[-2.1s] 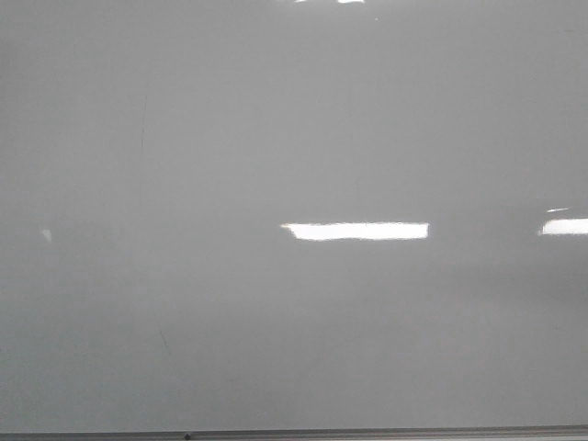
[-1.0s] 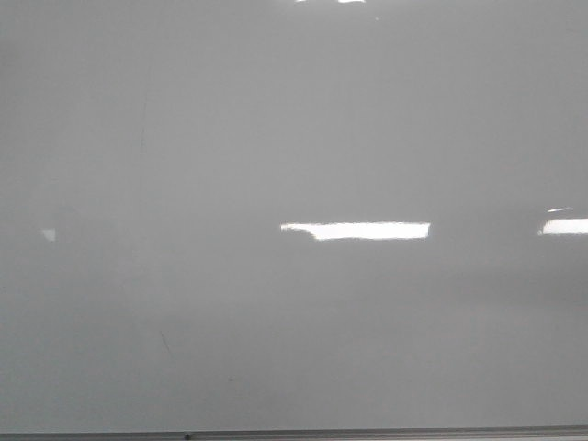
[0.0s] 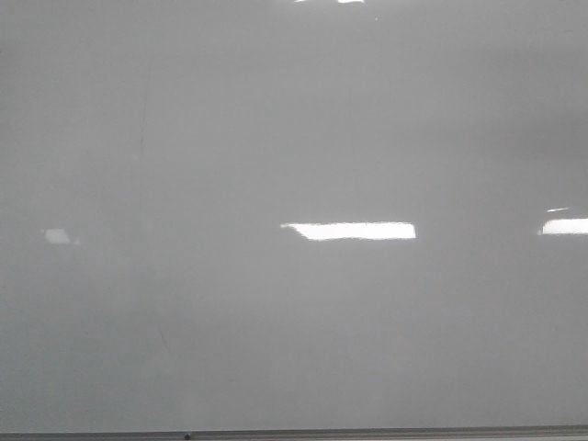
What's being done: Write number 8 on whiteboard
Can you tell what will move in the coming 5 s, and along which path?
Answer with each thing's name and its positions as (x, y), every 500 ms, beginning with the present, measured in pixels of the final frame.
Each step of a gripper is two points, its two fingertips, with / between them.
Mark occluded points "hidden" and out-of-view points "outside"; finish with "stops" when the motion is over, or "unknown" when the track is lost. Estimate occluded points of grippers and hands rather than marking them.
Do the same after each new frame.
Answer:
whiteboard marker with red magnet taped on: hidden hidden hidden hidden hidden hidden hidden hidden hidden (162, 63) (256, 93)
robot's left gripper: outside outside outside outside outside outside outside outside outside (152, 125)/(151, 134) (194, 151)/(191, 163)
robot's right gripper: outside outside outside outside outside outside outside outside outside outside (484, 90)/(475, 70)

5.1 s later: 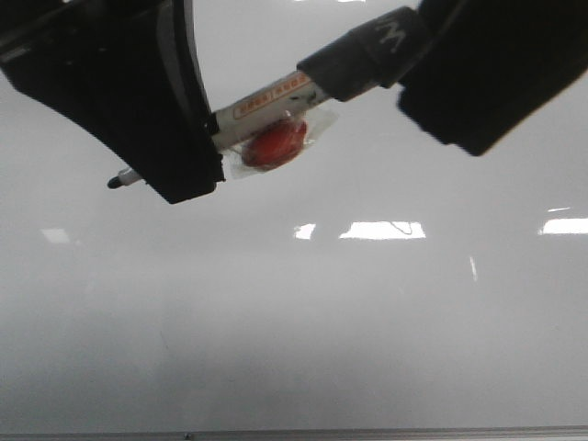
whiteboard marker with red magnet taped on: (277, 100) (305, 99) (423, 72) (484, 17) (458, 71) (432, 126) (412, 120) (399, 15) (425, 63) (413, 79) (407, 80)
robot's left gripper: (200, 154)/(196, 167) (206, 152)/(202, 169) (74, 7)/(73, 30) outside outside outside outside outside outside (285, 71)/(295, 108) (343, 119)/(356, 146)
robot's right gripper: (417, 94)/(413, 72) (326, 84)/(331, 75) (514, 30)/(520, 25) outside (466, 11)/(485, 13) (424, 70)/(442, 70) (401, 116)/(419, 114) (410, 1)/(428, 2) (464, 41)/(473, 36) (471, 53)/(469, 43) (471, 52)/(470, 42)

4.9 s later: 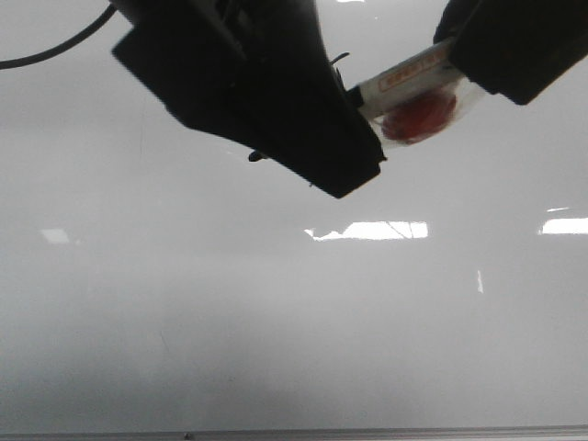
whiteboard marker with red magnet taped on: (413, 79) (380, 84) hidden hidden hidden hidden hidden hidden hidden hidden hidden
robot's left gripper: (338, 117)/(355, 156) (322, 135)/(327, 148) outside outside outside outside outside outside outside outside outside
robot's right gripper: (471, 52)/(470, 42) (504, 42)/(499, 22) outside outside outside outside outside stops

